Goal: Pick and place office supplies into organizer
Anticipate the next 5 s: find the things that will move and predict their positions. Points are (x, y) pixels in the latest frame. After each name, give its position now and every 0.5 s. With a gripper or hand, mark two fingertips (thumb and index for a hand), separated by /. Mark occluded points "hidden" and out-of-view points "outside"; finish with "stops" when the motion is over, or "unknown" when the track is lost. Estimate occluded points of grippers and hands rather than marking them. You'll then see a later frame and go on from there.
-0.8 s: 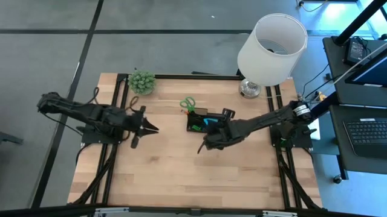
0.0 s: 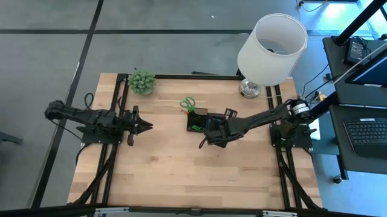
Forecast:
robot's left gripper: (153, 126)/(153, 128) (153, 123)/(153, 125) (153, 123)/(153, 125) (153, 123)/(153, 125) (153, 123)/(153, 124) (153, 122)/(153, 123) (151, 117)/(152, 119) (148, 112)/(148, 114) (145, 98)/(145, 100) (141, 90)/(142, 92) (145, 91)/(145, 92)
robot's right gripper: (222, 124)/(222, 124) (221, 120)/(221, 120) (219, 120)/(219, 119) (219, 121)/(220, 119) (219, 129)/(220, 125) (214, 128)/(216, 123) (217, 112)/(220, 107) (230, 111)/(233, 106) (240, 105)/(243, 101) (248, 101)/(252, 98) (253, 96)/(256, 94)

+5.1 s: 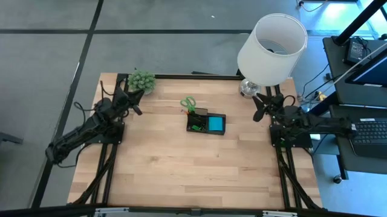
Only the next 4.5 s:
human hand: outside outside outside outside outside outside outside outside (378, 171)/(373, 165) (374, 159)/(370, 152)
robot's right gripper: (253, 96)/(256, 94) (250, 97)/(254, 95) (253, 92)/(257, 90) (252, 92)/(256, 90) (253, 92)/(257, 89) (260, 86)/(265, 84) stops

